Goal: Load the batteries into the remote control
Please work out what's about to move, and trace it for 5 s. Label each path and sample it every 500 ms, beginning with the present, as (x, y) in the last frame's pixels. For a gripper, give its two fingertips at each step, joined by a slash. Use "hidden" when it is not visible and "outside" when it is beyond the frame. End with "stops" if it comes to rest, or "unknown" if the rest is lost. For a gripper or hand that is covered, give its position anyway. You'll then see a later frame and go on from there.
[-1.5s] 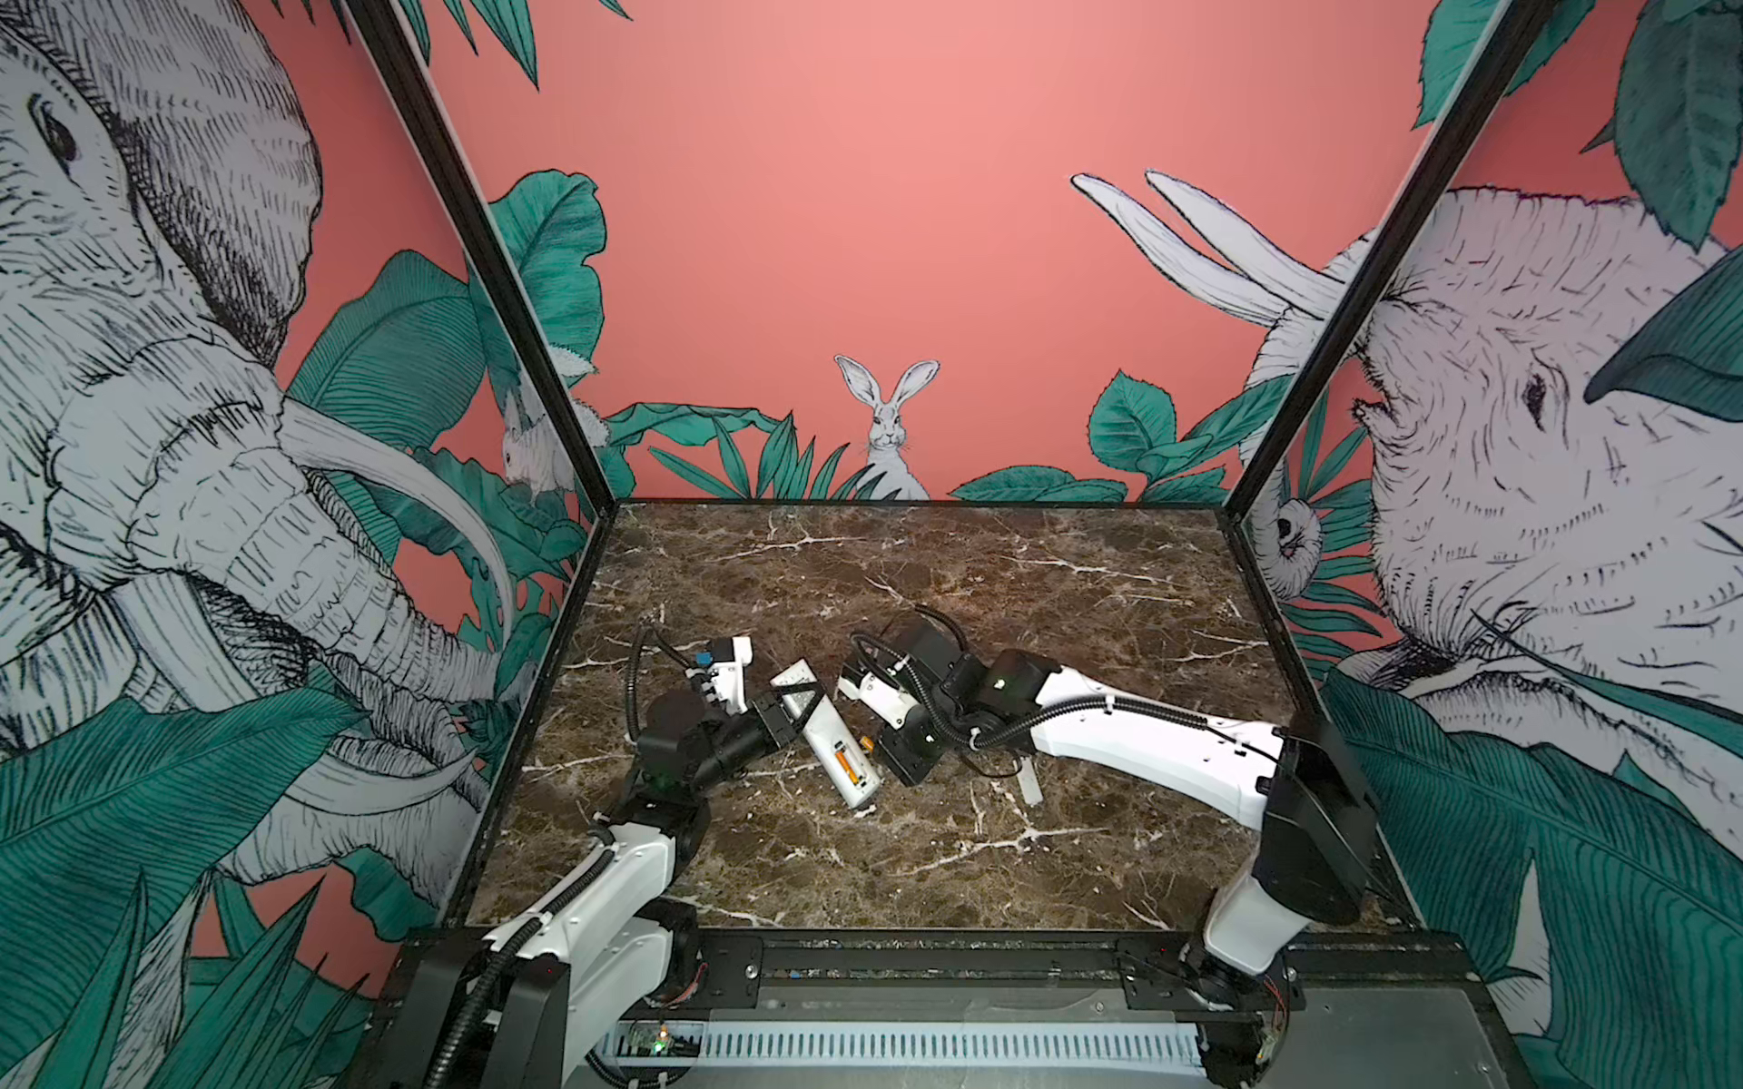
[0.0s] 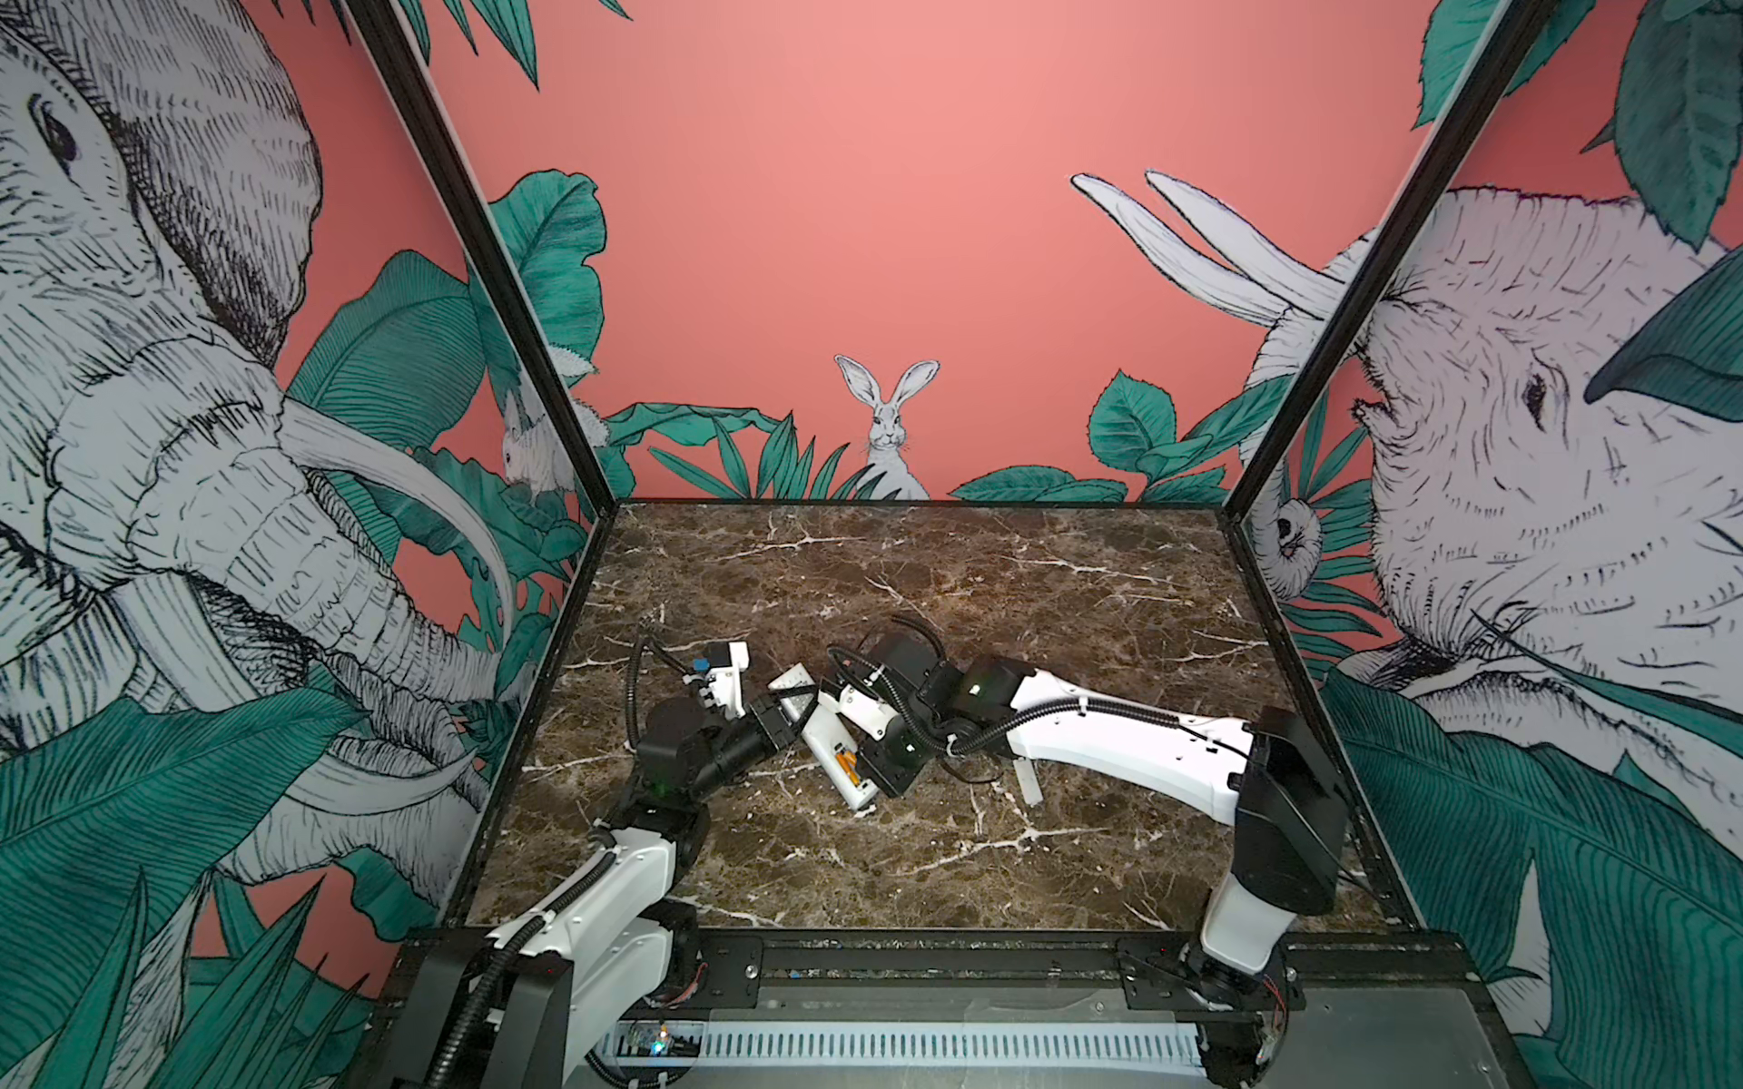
robot's right gripper: (859, 772)/(861, 770) (861, 772)/(863, 769) (858, 765)/(861, 762) (858, 765)/(863, 759) (856, 767)/(865, 757) (842, 780)/(859, 757) (868, 799)/(879, 753) (896, 835)/(894, 787) (887, 846)/(879, 811) (874, 829)/(869, 806) (871, 826)/(865, 804)

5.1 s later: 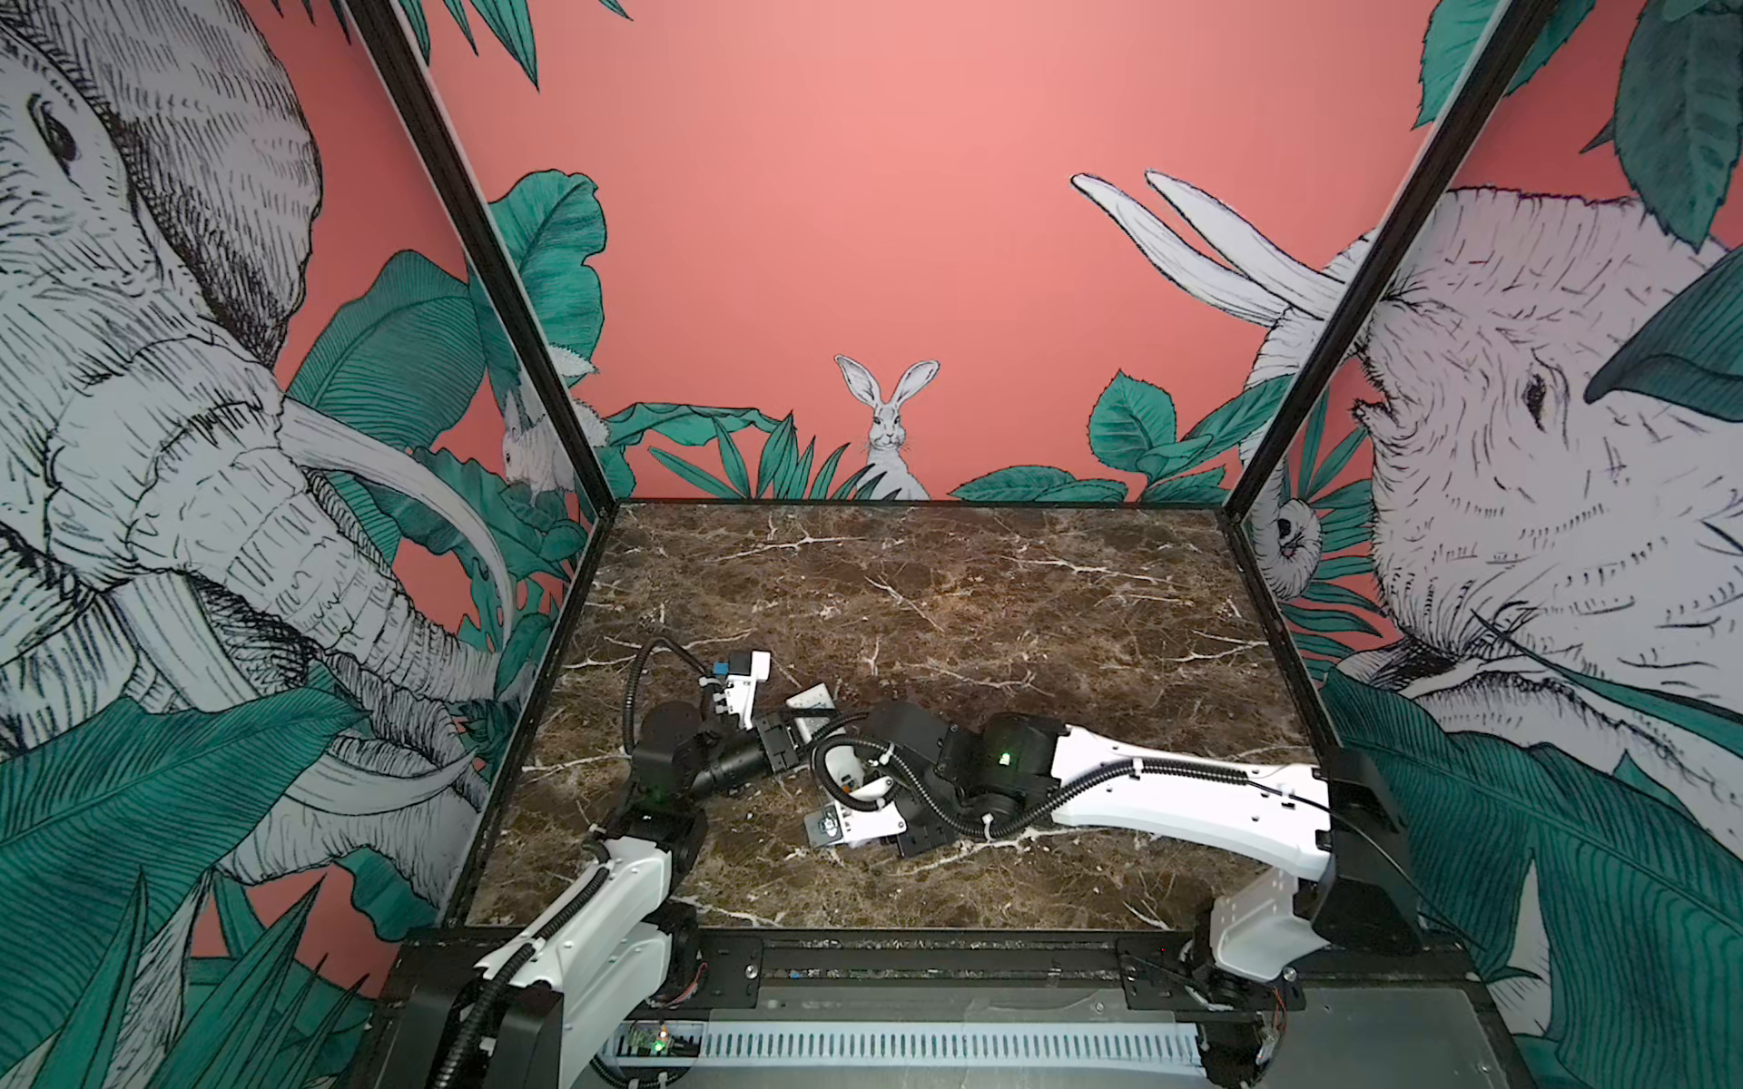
robot's right gripper: (871, 826)/(866, 804) (871, 828)/(866, 810) (868, 818)/(865, 806) (865, 812)/(863, 803) (860, 806)/(859, 801) (858, 803)/(857, 799) (858, 804)/(856, 798) (870, 808)/(867, 793) (891, 803)/(892, 773) (923, 771)/(942, 728) (941, 758)/(979, 728)

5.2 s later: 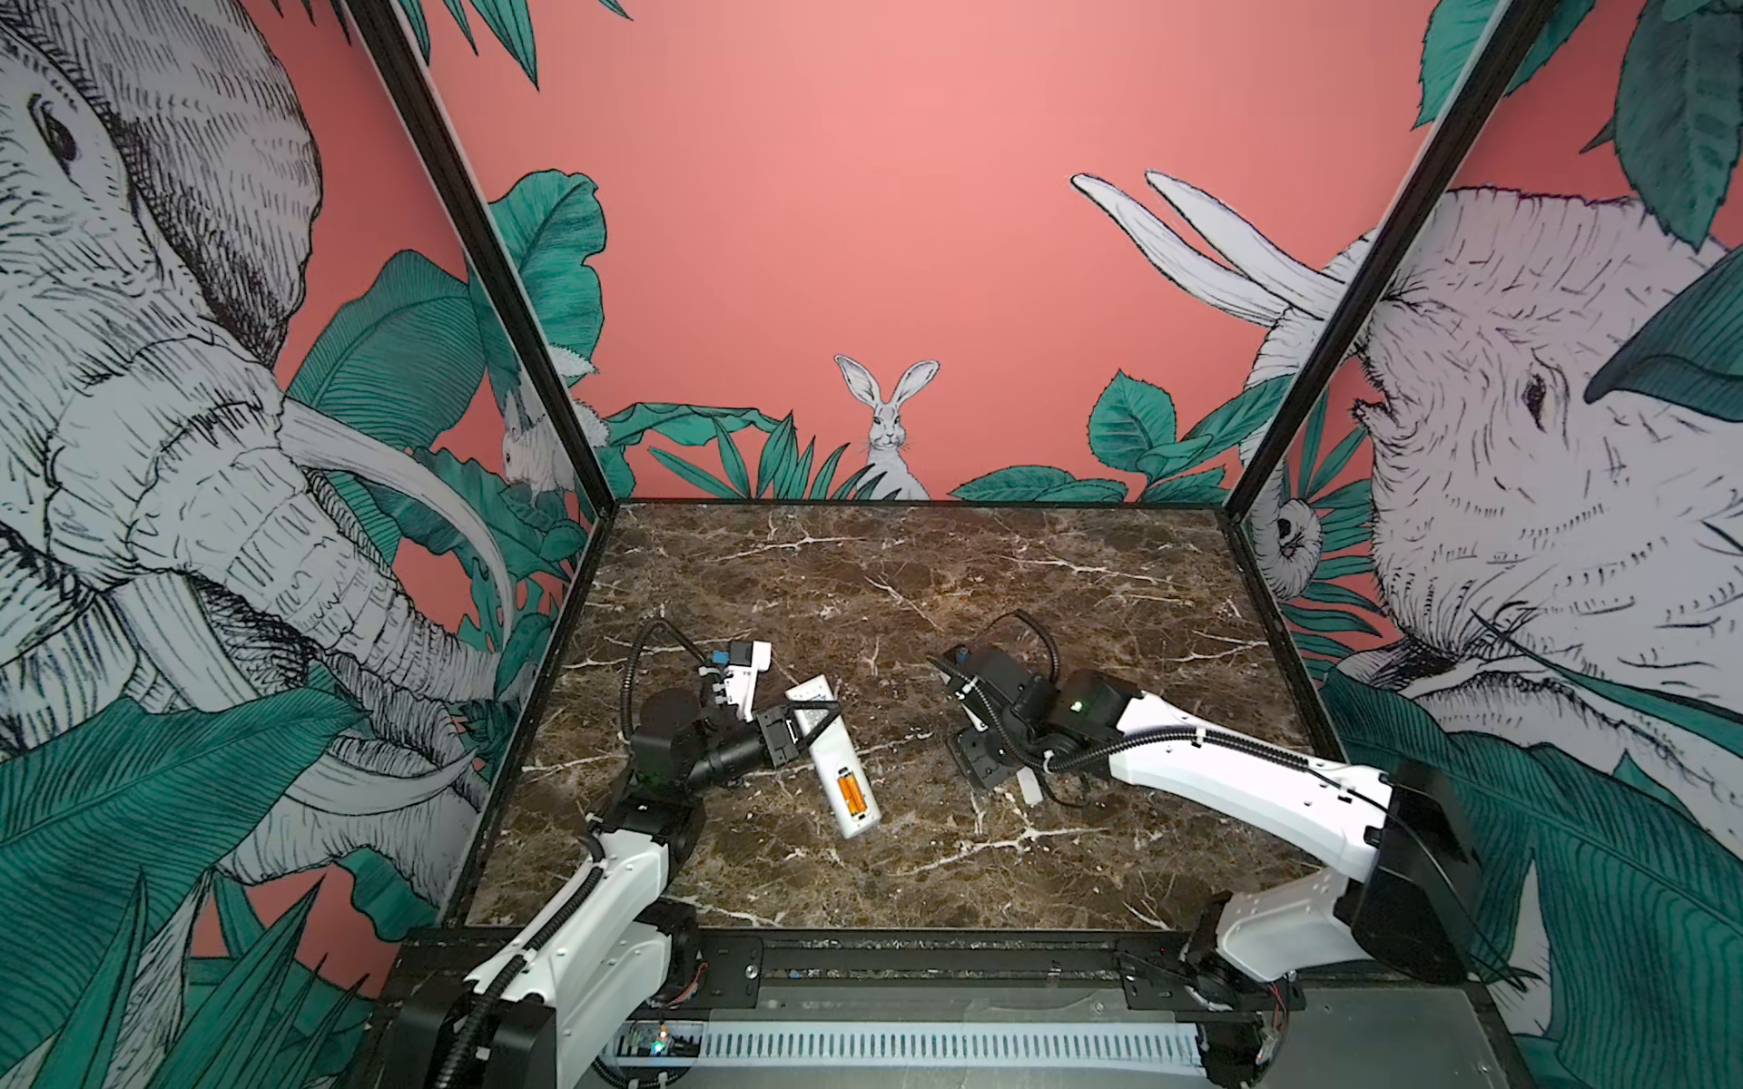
robot's right gripper: (957, 755)/(1000, 731) (986, 756)/(1035, 739) (994, 760)/(1043, 746) (1000, 775)/(1046, 763) (1004, 771)/(1041, 762) (1007, 771)/(1036, 764) stops

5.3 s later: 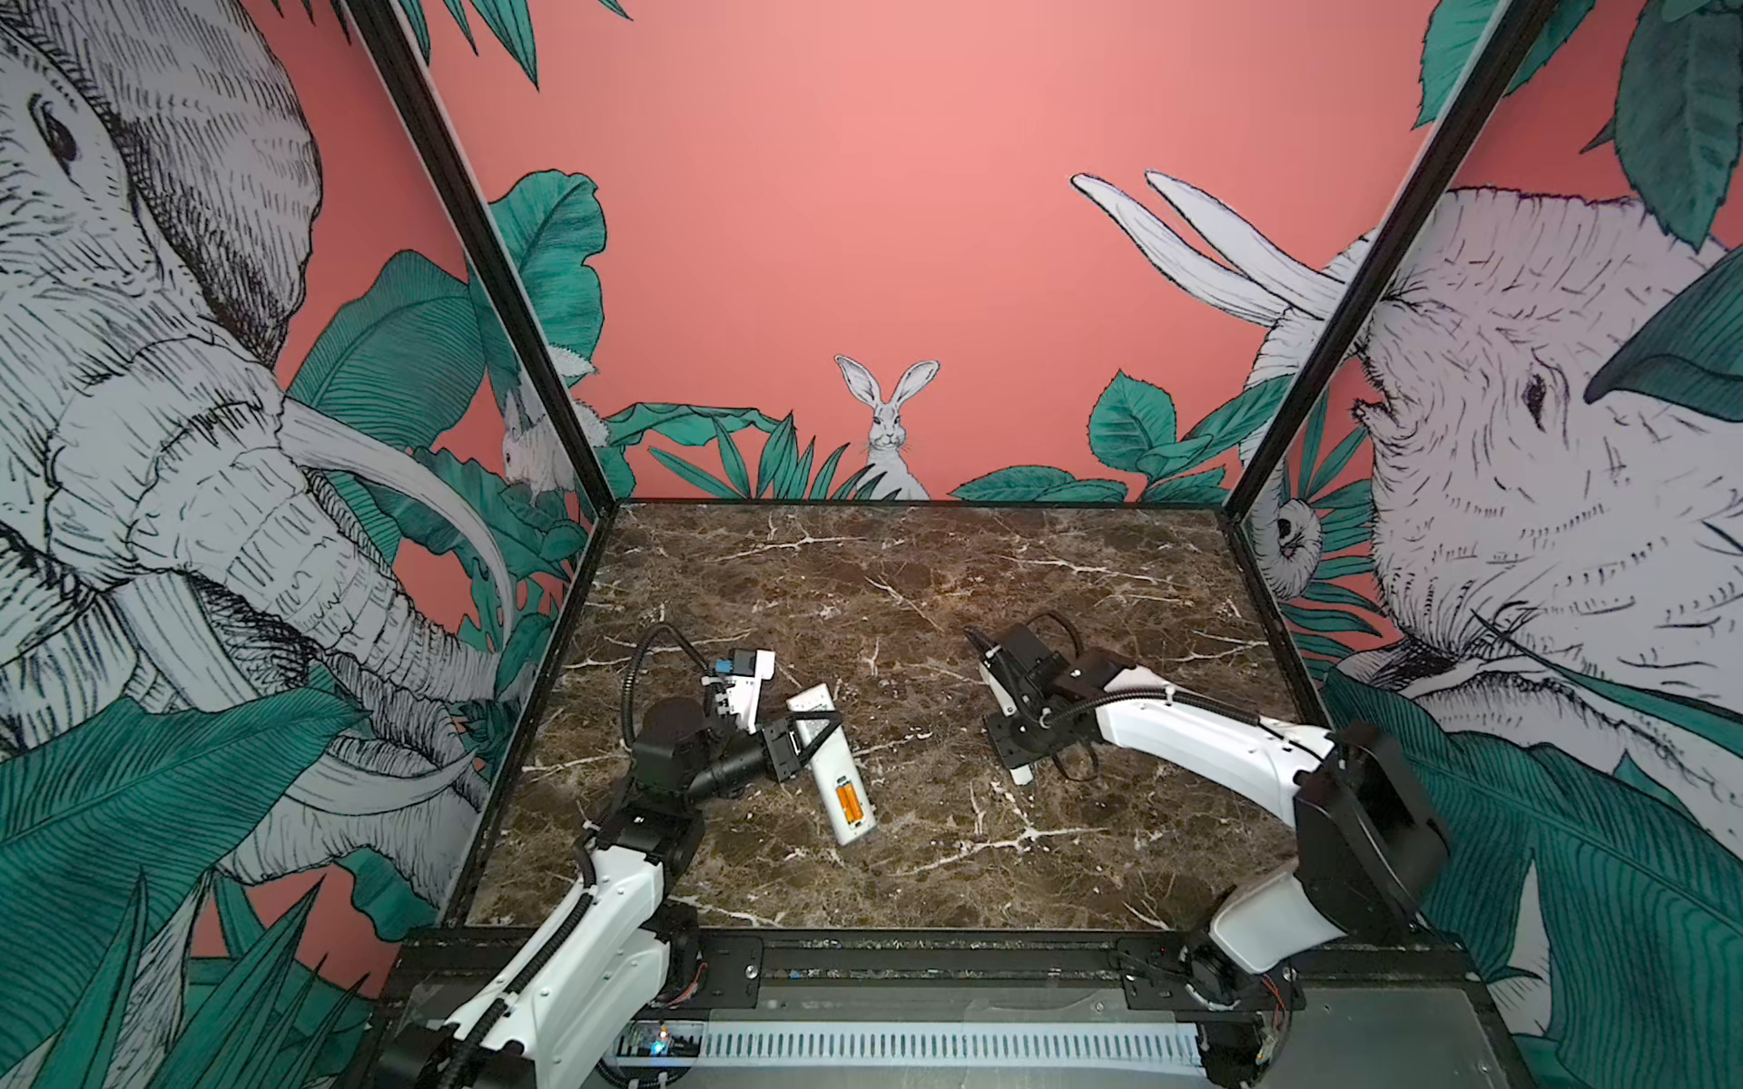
white battery cover: (1016, 760) hidden hidden hidden hidden hidden hidden hidden (844, 792) stops
robot's right gripper: (1000, 747)/(1013, 743) (966, 739)/(979, 733) (922, 735)/(935, 727) (876, 753)/(888, 743) (855, 763)/(867, 753) (844, 768)/(856, 758) (842, 769)/(854, 759) (840, 771)/(852, 761) (838, 777)/(850, 768) stops

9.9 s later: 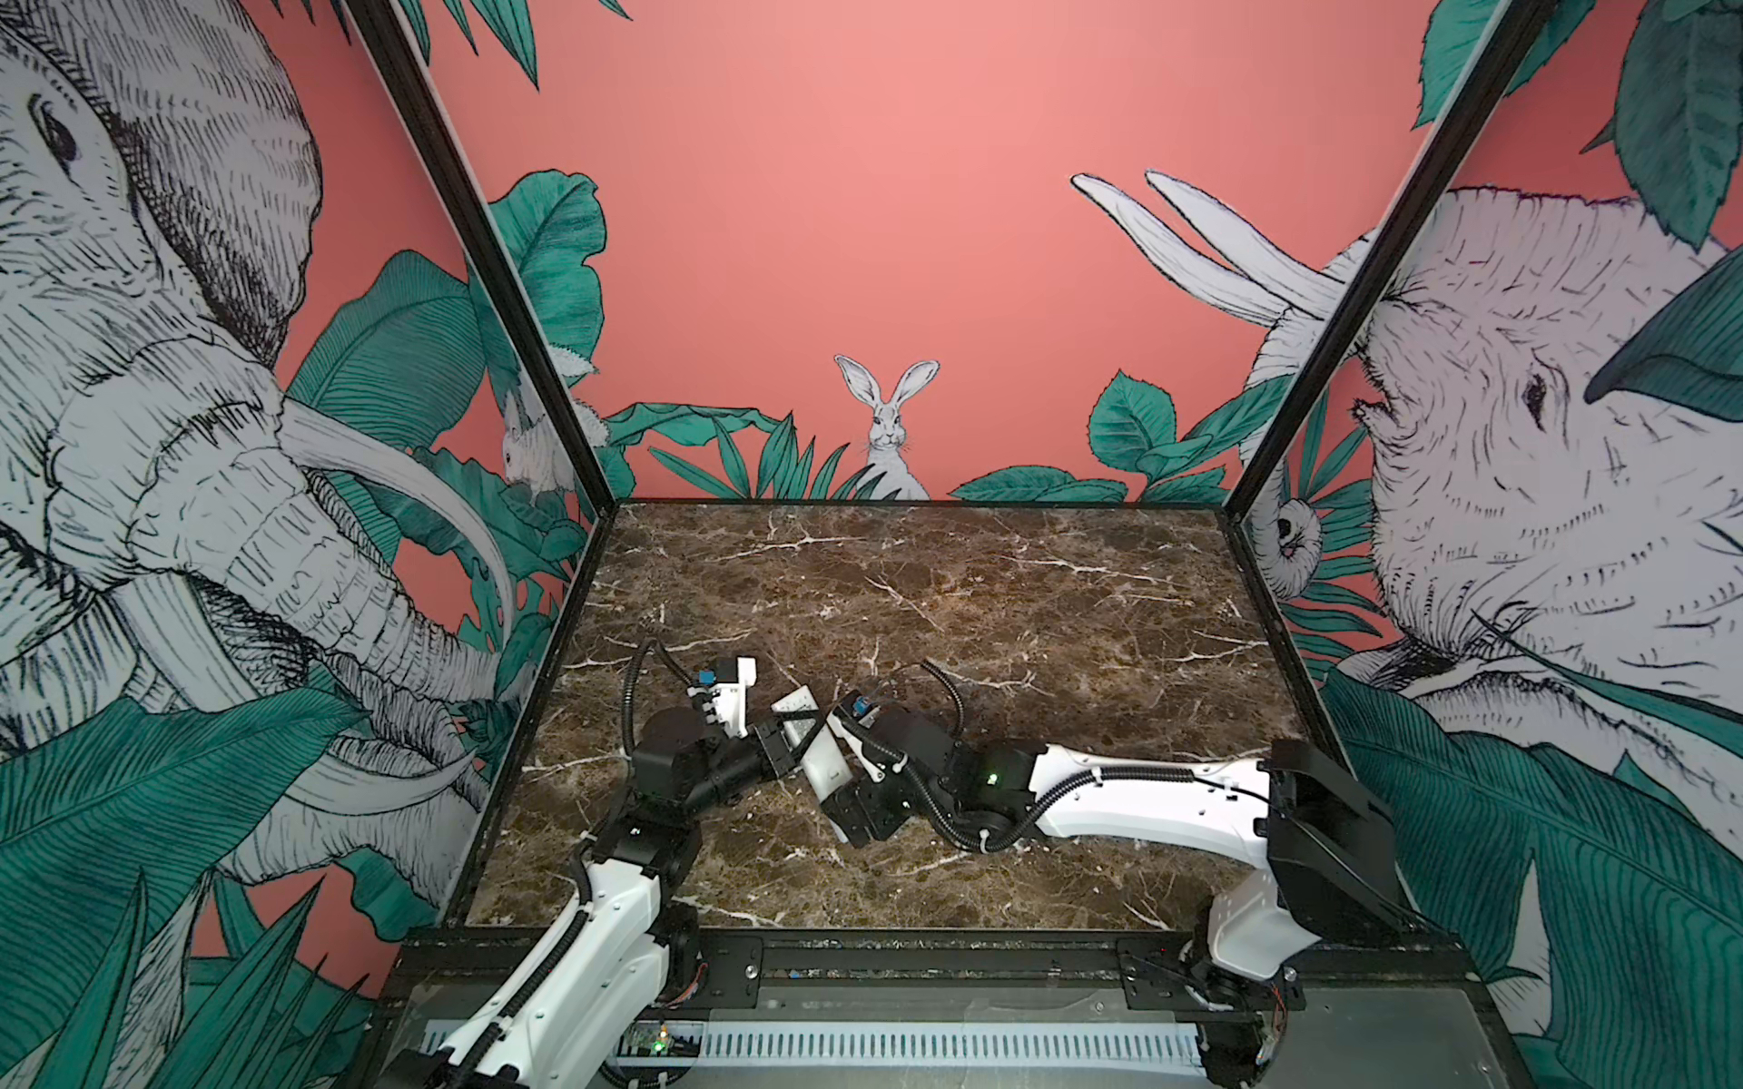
white remote control: (820, 765) (820, 765) (821, 765) (822, 765) (835, 757) (854, 742) (872, 720) stops
white battery cover: (842, 806) (842, 806) (843, 806) (844, 806) (856, 796) (871, 780) (885, 761) (885, 754) hidden hidden hidden
robot's left gripper: (820, 720)/(825, 718) (820, 720)/(825, 718) (820, 720)/(825, 718) (820, 720)/(824, 718) (813, 717)/(833, 709) (812, 707)/(838, 701) (825, 677)/(844, 691) (832, 654)/(843, 686) (856, 650)/(861, 695) (878, 657)/(882, 702) (887, 672)/(889, 698)
robot's right gripper: (824, 806)/(871, 768) (822, 816)/(864, 783) (825, 815)/(854, 792) (827, 814)/(852, 794) (832, 814)/(856, 793) (852, 790)/(876, 771) (879, 774)/(898, 754) stops

